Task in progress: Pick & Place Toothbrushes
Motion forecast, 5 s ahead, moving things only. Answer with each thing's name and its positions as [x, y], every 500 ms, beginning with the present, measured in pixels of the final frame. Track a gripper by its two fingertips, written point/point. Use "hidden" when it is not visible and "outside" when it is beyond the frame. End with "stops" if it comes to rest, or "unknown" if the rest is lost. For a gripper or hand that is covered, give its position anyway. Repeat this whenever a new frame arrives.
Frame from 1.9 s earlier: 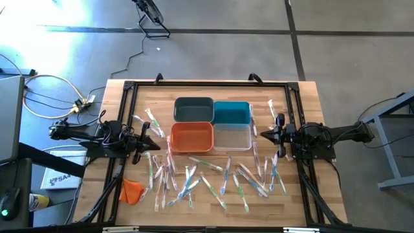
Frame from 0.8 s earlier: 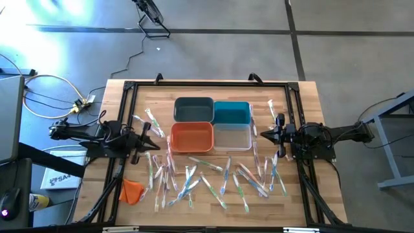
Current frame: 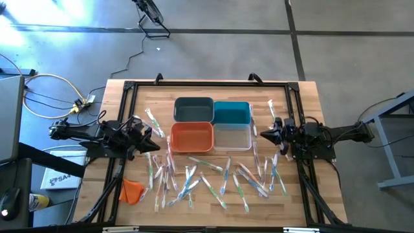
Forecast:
robot's left gripper: [160, 149]/[160, 150] [161, 149]/[160, 149] [161, 149]/[160, 149] [161, 149]/[160, 149] [162, 145]/[161, 146] [160, 141]/[160, 141] [161, 135]/[161, 135] stops
robot's right gripper: [260, 134]/[260, 134] [261, 134]/[261, 134] [261, 133]/[261, 133] [261, 133]/[261, 133] [261, 133]/[261, 133] [262, 131]/[262, 130] [265, 123]/[265, 123] [263, 114]/[263, 114] [261, 106]/[261, 106] [258, 106]/[258, 106] [255, 110]/[255, 110]

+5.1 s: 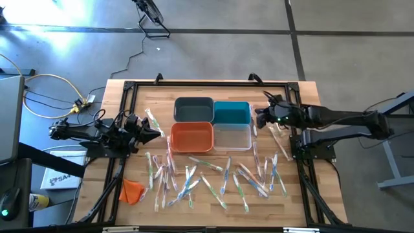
robot's right gripper: [255, 110]/[255, 110] [255, 108]/[255, 108] [261, 107]/[261, 107] [257, 103]/[257, 103] [256, 104]/[256, 104] [255, 107]/[255, 107] [259, 103]/[259, 103] [260, 110]/[260, 110] [263, 107]/[265, 107] [266, 103]/[271, 103] [268, 105]/[273, 104]

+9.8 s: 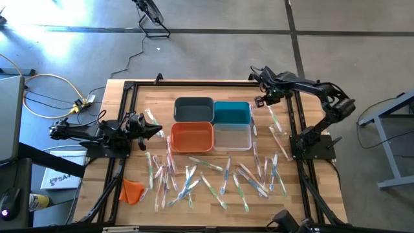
green toothbrush in clear wrapper: [274, 118] [271, 112] [267, 110] [260, 105] [251, 93] [243, 91] [236, 93] [233, 99] [231, 104] [230, 108] [229, 110]
robot's right gripper: [269, 104]/[269, 104] [267, 96]/[267, 96] [262, 92]/[262, 92] [254, 89]/[254, 89] [247, 78]/[247, 78] [239, 76]/[239, 76] [233, 80]/[233, 80] [224, 89]/[224, 89] [221, 95]/[221, 95] [218, 102]/[218, 102] [219, 103]/[219, 103]

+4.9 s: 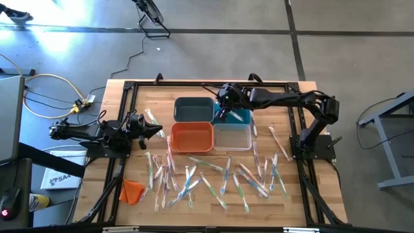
robot's right gripper: [219, 103]/[219, 103] [219, 104]/[221, 102] [220, 97]/[222, 94] [225, 90]/[227, 88] [231, 88]/[233, 86] [242, 86]/[244, 84] [253, 90]/[255, 88] [261, 98]/[264, 97] [268, 108]/[270, 107] [270, 109]/[273, 108] [268, 114]/[270, 113]

